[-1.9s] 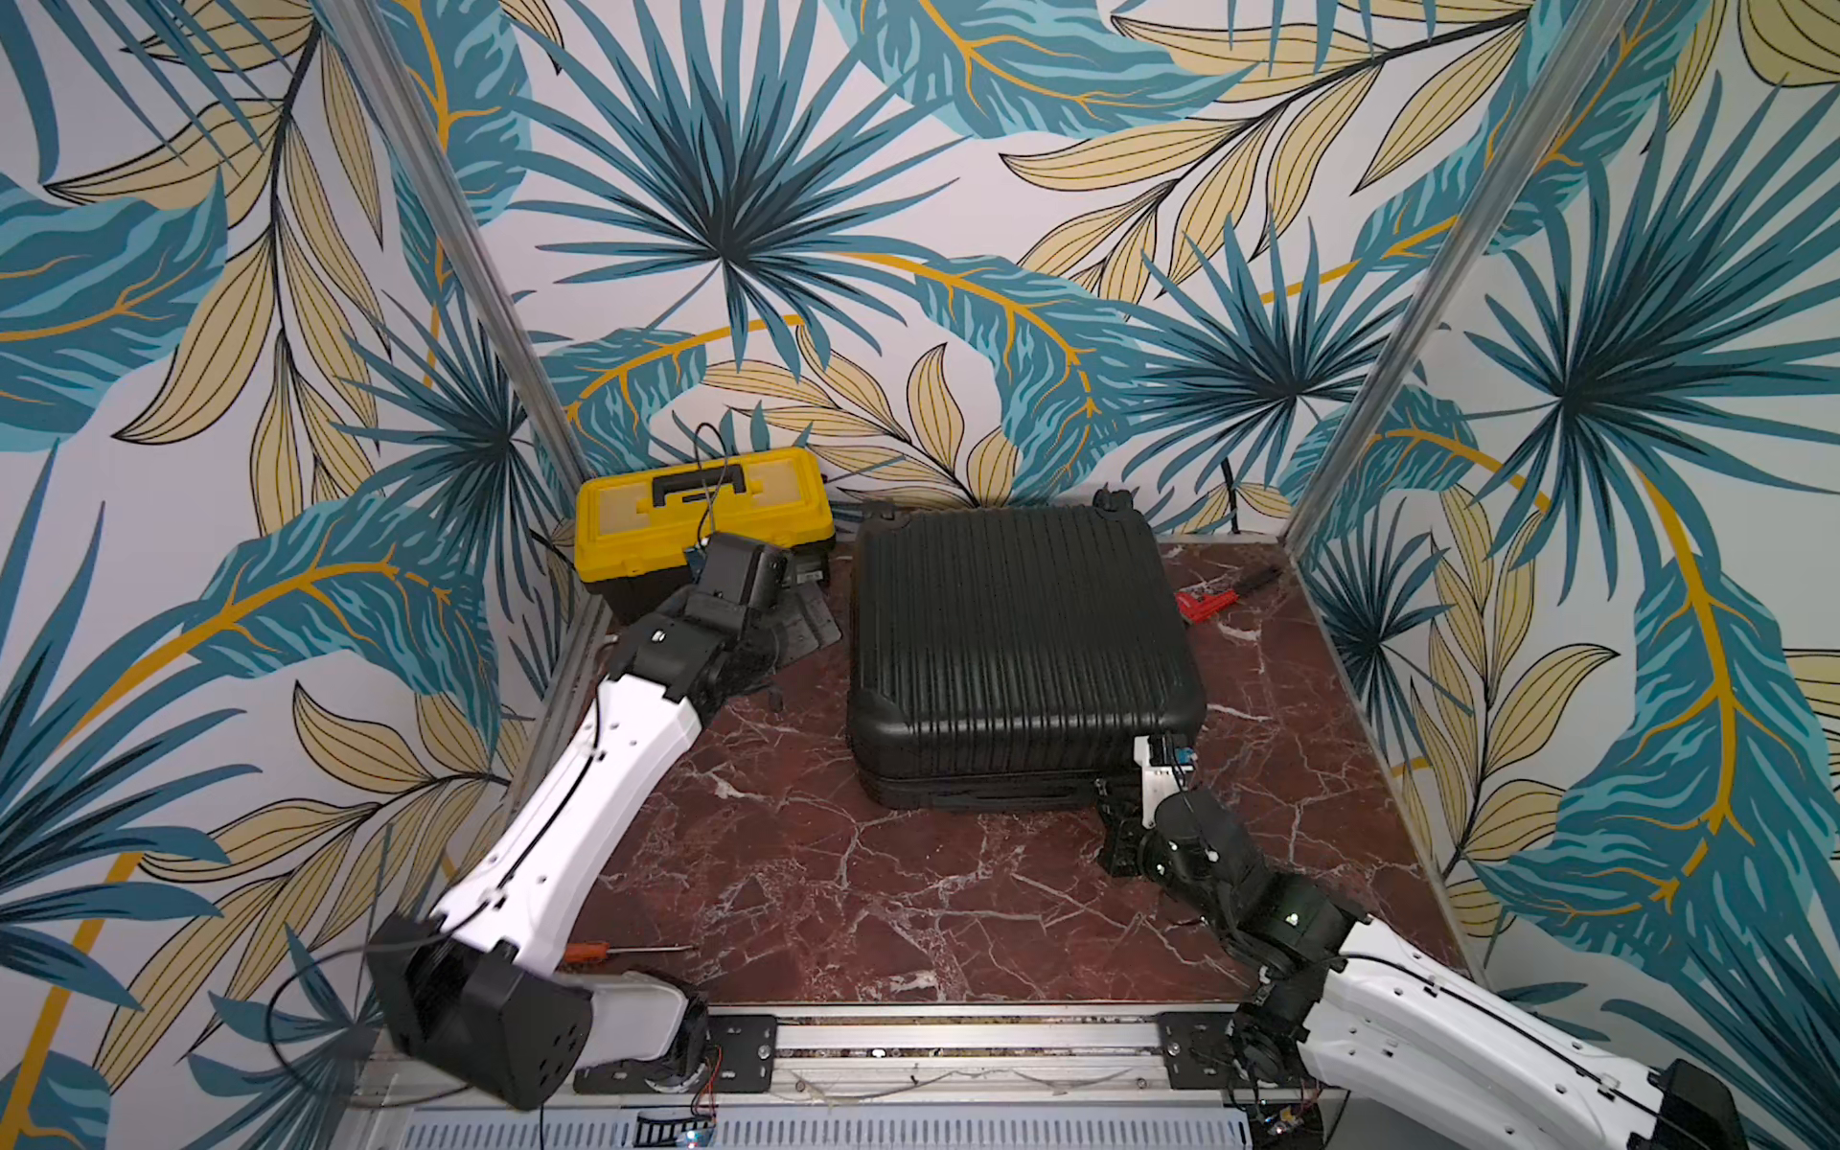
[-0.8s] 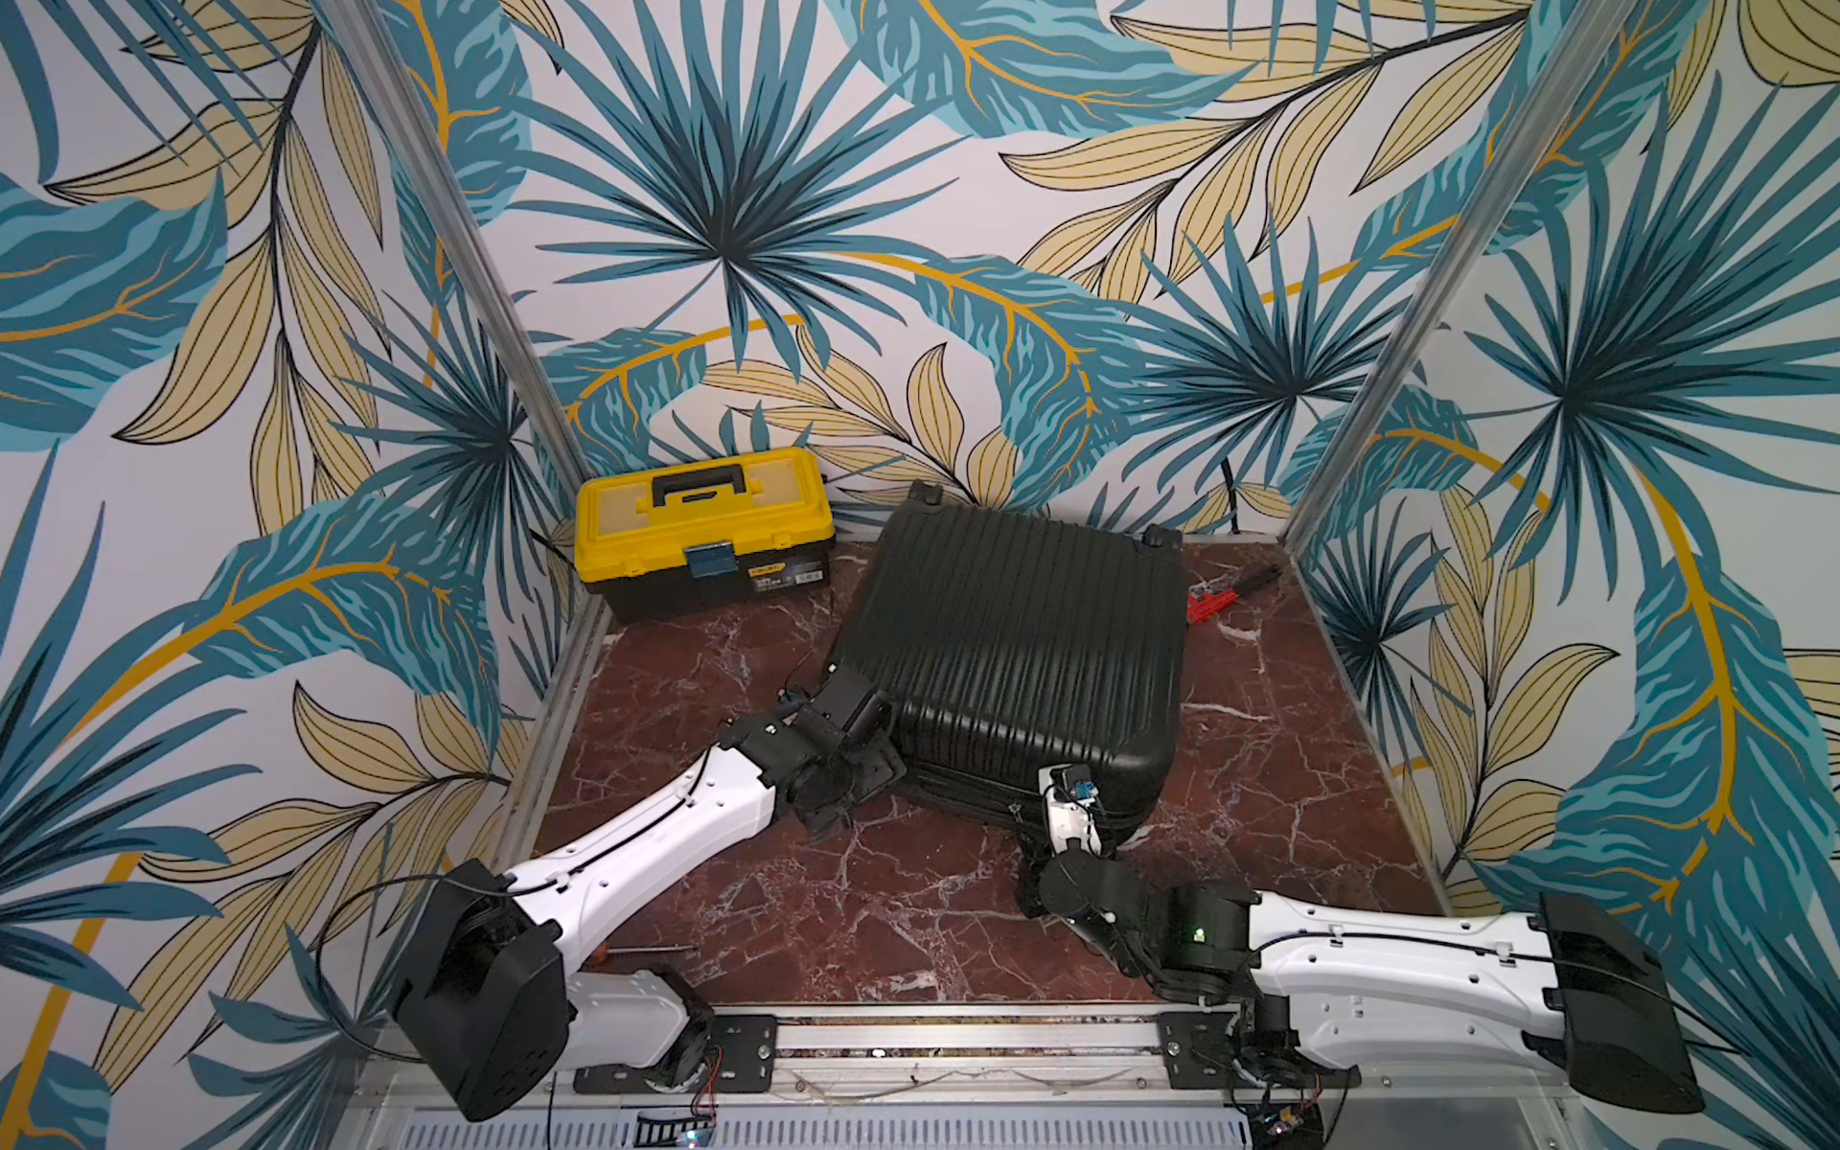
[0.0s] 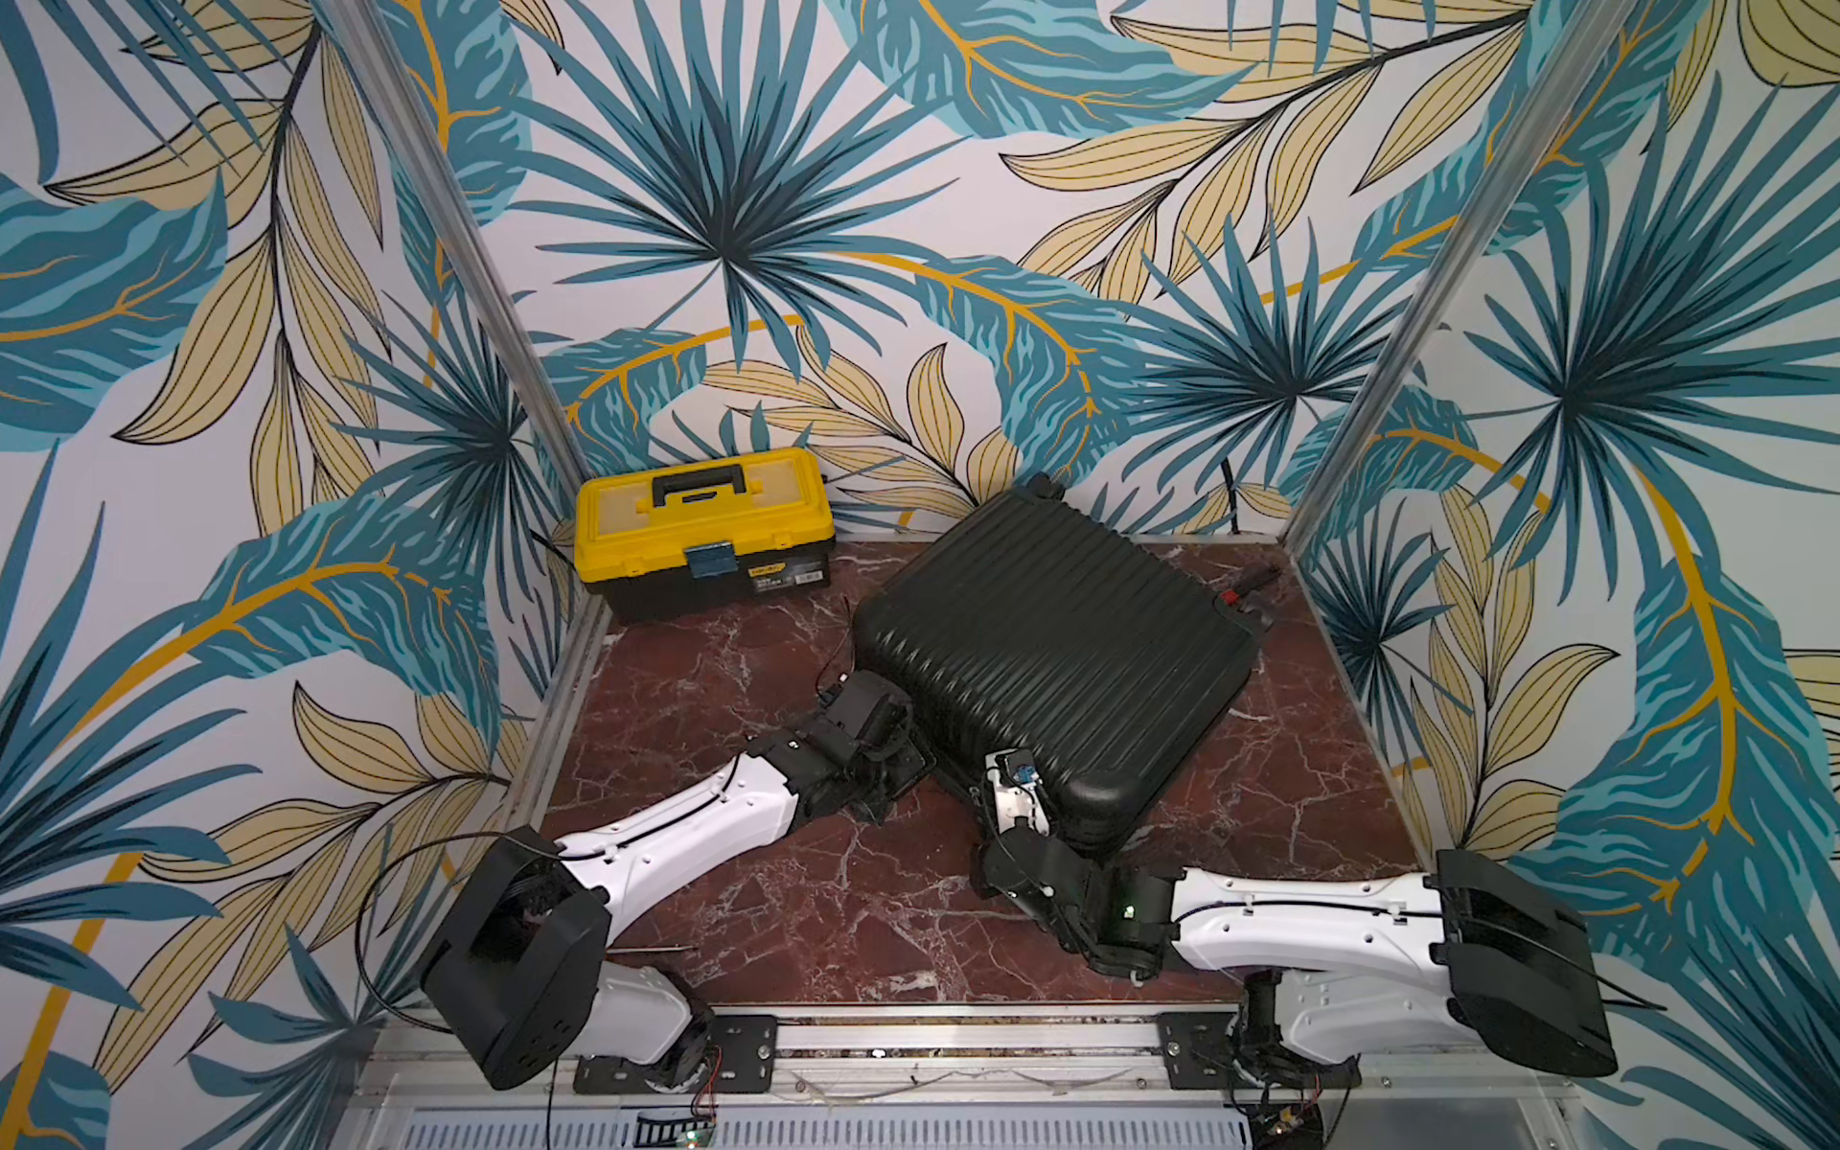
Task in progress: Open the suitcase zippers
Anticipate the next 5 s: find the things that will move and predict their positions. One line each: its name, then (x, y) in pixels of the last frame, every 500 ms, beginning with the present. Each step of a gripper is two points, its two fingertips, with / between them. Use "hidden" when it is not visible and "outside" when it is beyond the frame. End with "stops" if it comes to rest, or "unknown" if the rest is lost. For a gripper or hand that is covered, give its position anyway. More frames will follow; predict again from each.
black hard-shell suitcase: (1055, 667) (1055, 664) (1058, 664) (1055, 661) (1032, 655) (998, 653) (995, 655) (995, 667) (989, 661) (983, 674) (981, 680)
left gripper: (929, 765)/(923, 753) (931, 770)/(926, 759) (940, 768)/(934, 759) (943, 762)/(937, 753) (926, 765)/(920, 756) (886, 745)/(880, 736) (880, 750)/(874, 742) (865, 756)/(860, 747) (863, 756)/(857, 745) (852, 758)/(846, 747) (848, 761)/(842, 750)
right gripper: (975, 796)/(983, 791) (975, 793)/(983, 788) (975, 791)/(983, 785) (969, 791)/(977, 785) (975, 802)/(983, 796) (1049, 842)/(1061, 837) (1118, 791)/(1127, 779) (1170, 727)/(1185, 701) (1176, 678)/(1185, 658) (1184, 668)/(1193, 648) (1212, 691)/(1214, 656)

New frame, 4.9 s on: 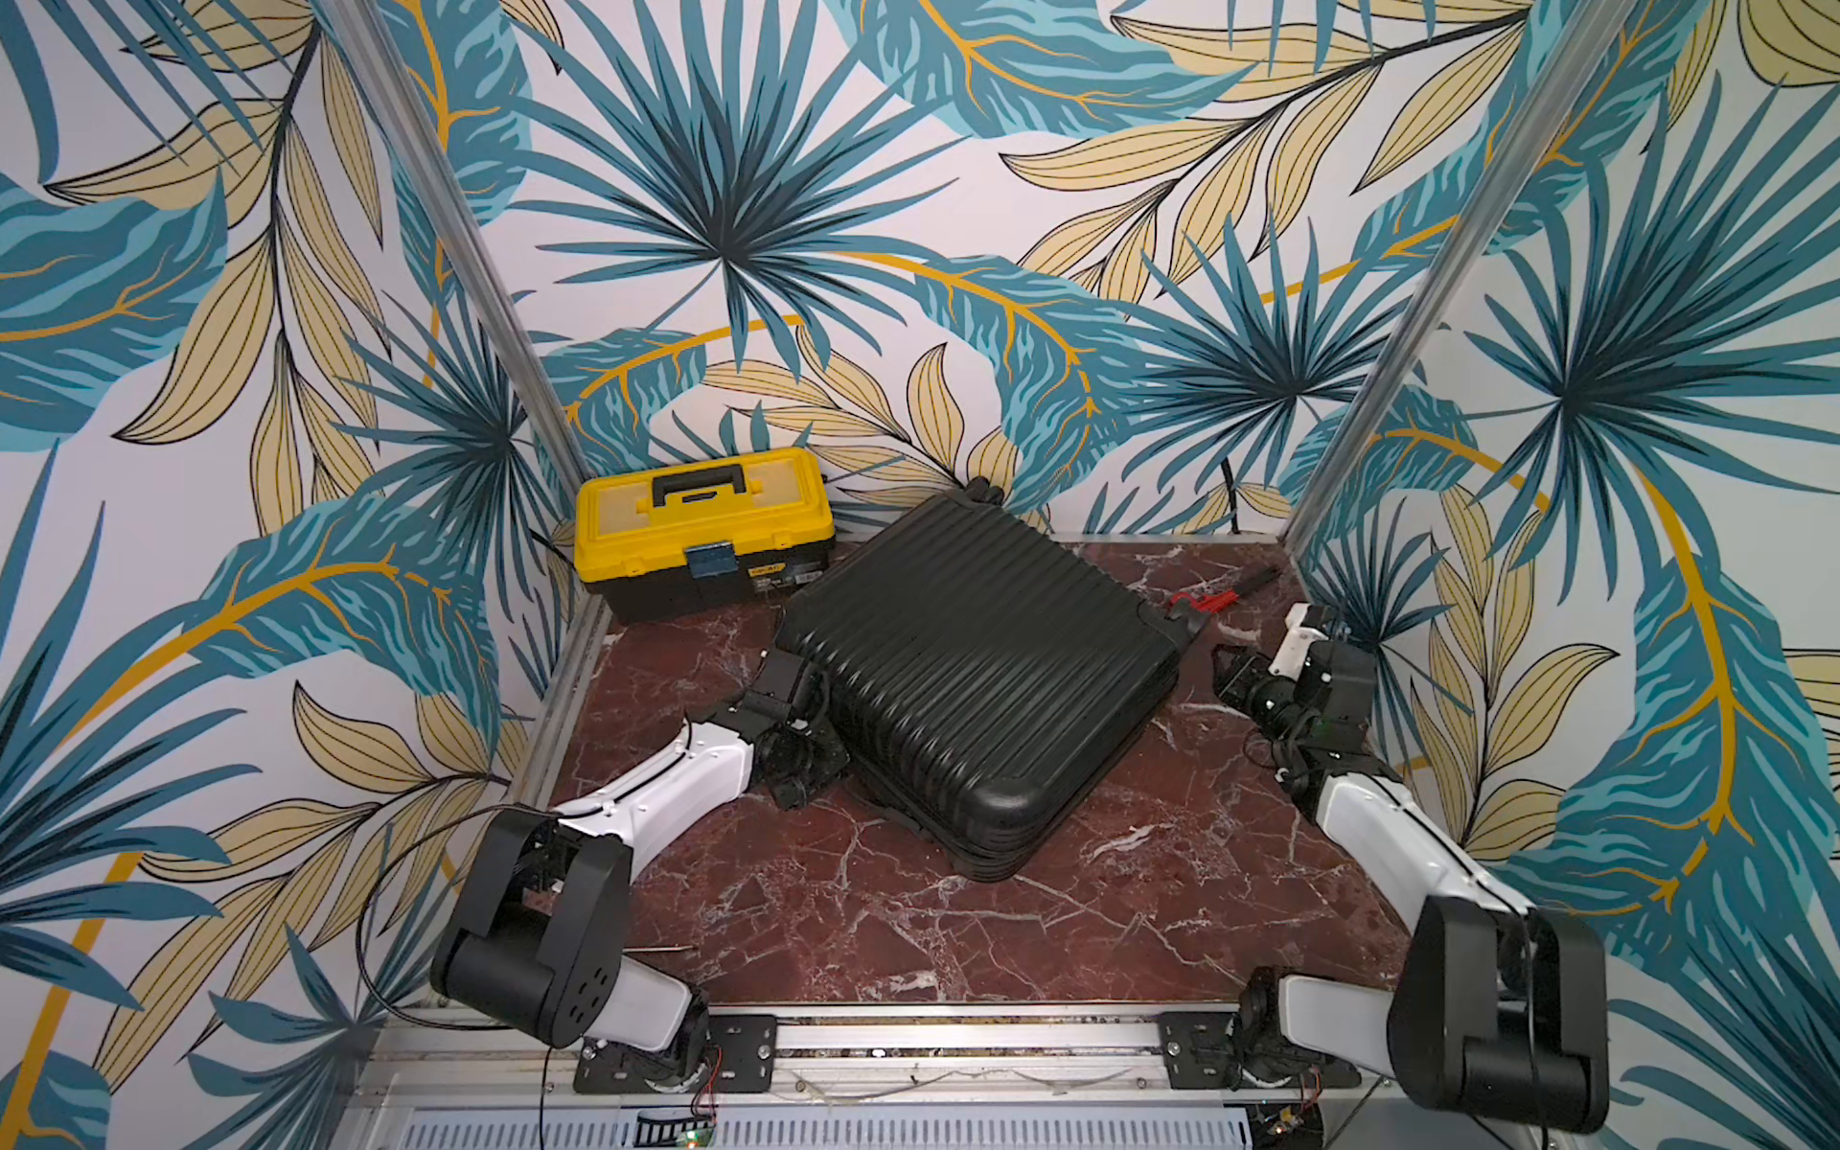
black hard-shell suitcase: (980, 678) (983, 687) (989, 680) (992, 676) (992, 676) (990, 676) (982, 668) (975, 652) (977, 640) (983, 626) (990, 602)
left gripper: (848, 759)/(842, 747) (850, 774)/(842, 763) (895, 814)/(885, 781) (869, 712)/(858, 665) (800, 660)/(783, 625) (786, 687)/(771, 664) (795, 707)/(786, 687) (801, 690)/(791, 670) (824, 665)/(813, 644) (854, 643)/(849, 619) (871, 633)/(870, 609)
right gripper: (1213, 687)/(1216, 650) (1205, 719)/(1203, 693) (1200, 682)/(1203, 661) (1205, 697)/(1203, 675) (1179, 750)/(1187, 727) (1155, 749)/(1171, 728) (1153, 698)/(1166, 677) (1159, 650)/(1170, 627) (1160, 636)/(1171, 611) (1152, 617)/(1162, 590) (1146, 568)/(1155, 542)

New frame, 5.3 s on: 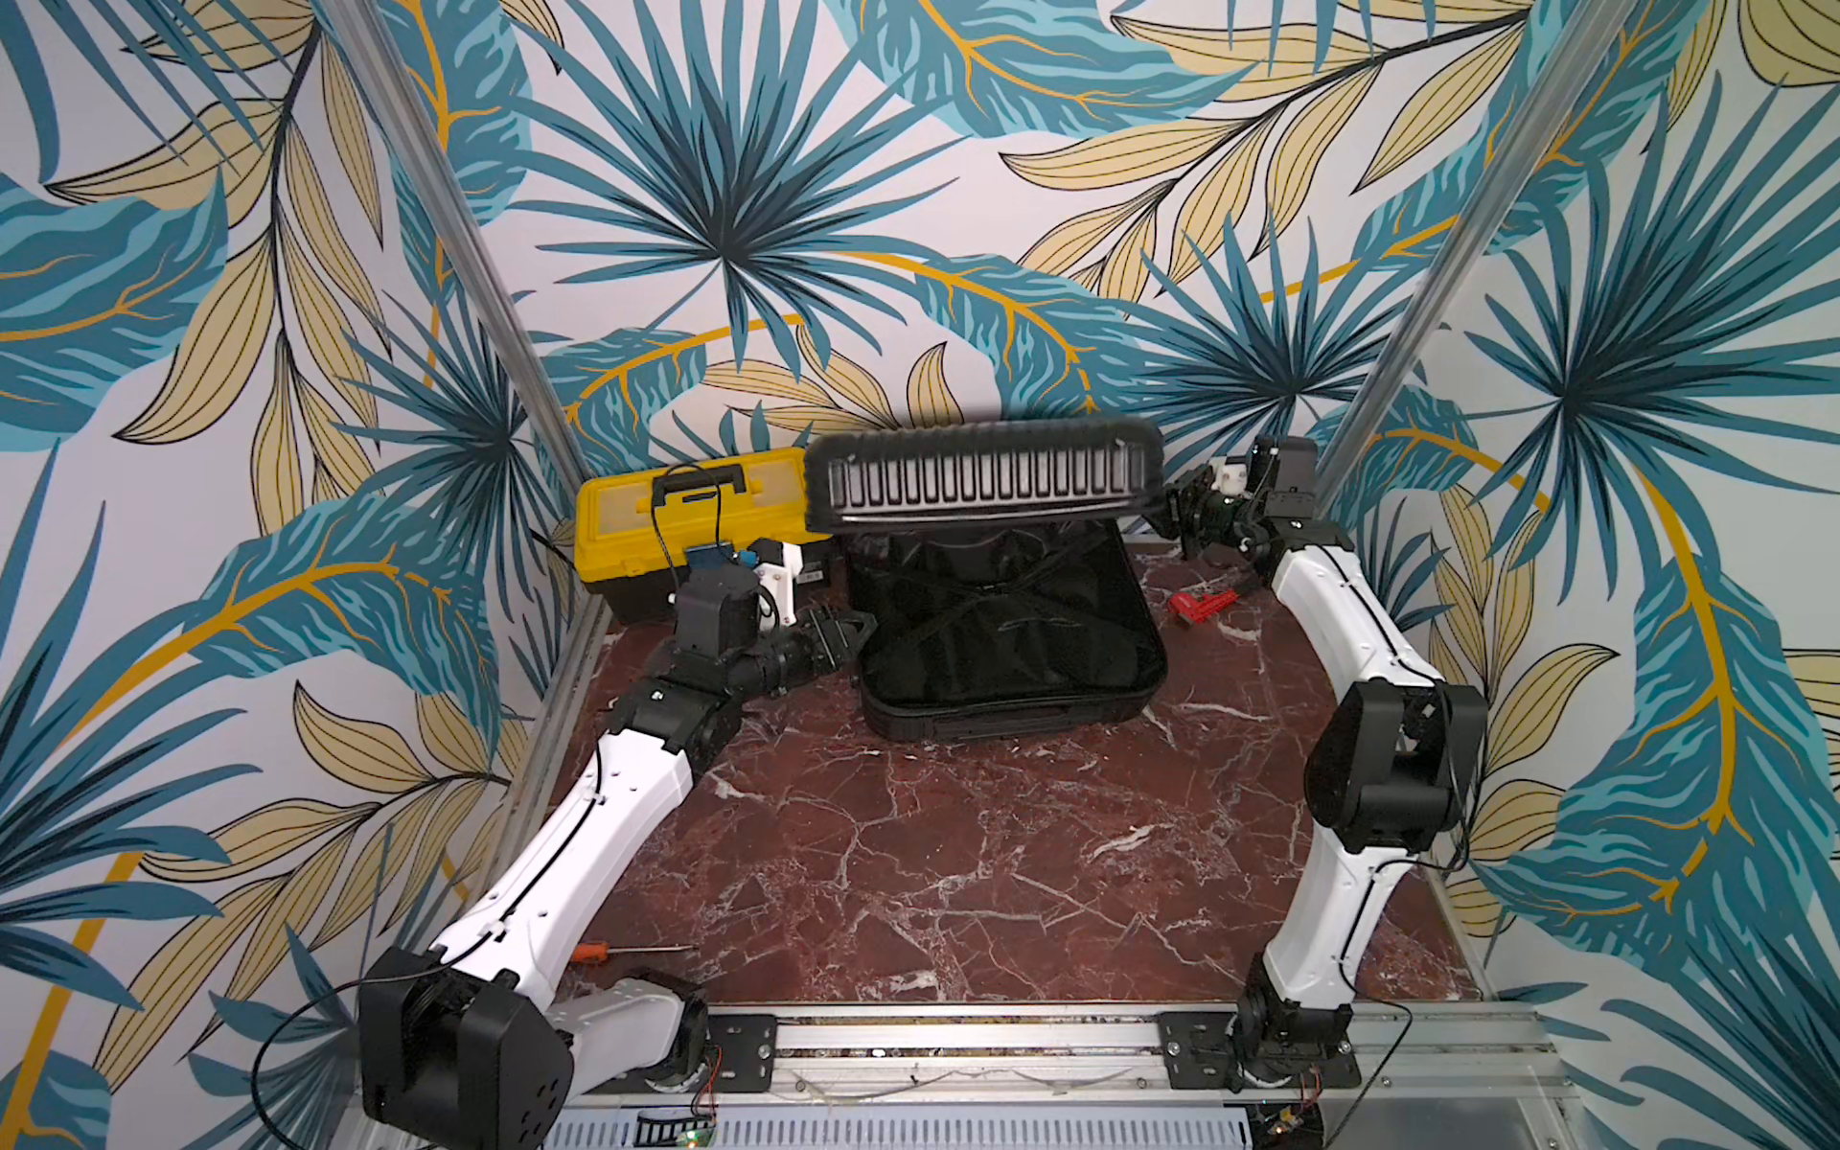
black hard-shell suitcase: (995, 581) (998, 539) (998, 515) stops
left gripper: (871, 638)/(868, 615) (888, 598)/(876, 573) (925, 720)/(899, 711) (916, 737)/(887, 728) (901, 750)/(872, 742) (888, 757)/(859, 749) (892, 729)/(863, 720) (798, 696)/(782, 671) (749, 701)/(742, 660) (765, 741)/(756, 698) (765, 733)/(756, 687)
right gripper: (1144, 517)/(1153, 494) (1141, 449)/(1149, 426) (1133, 412)/(1142, 389) (1142, 417)/(1150, 394) (1147, 417)/(1155, 394) (1157, 415)/(1162, 392) (1165, 480)/(1159, 452) (1181, 607)/(1189, 572) (1177, 703)/(1192, 662) (1159, 733)/(1170, 690) (1161, 727)/(1175, 684)

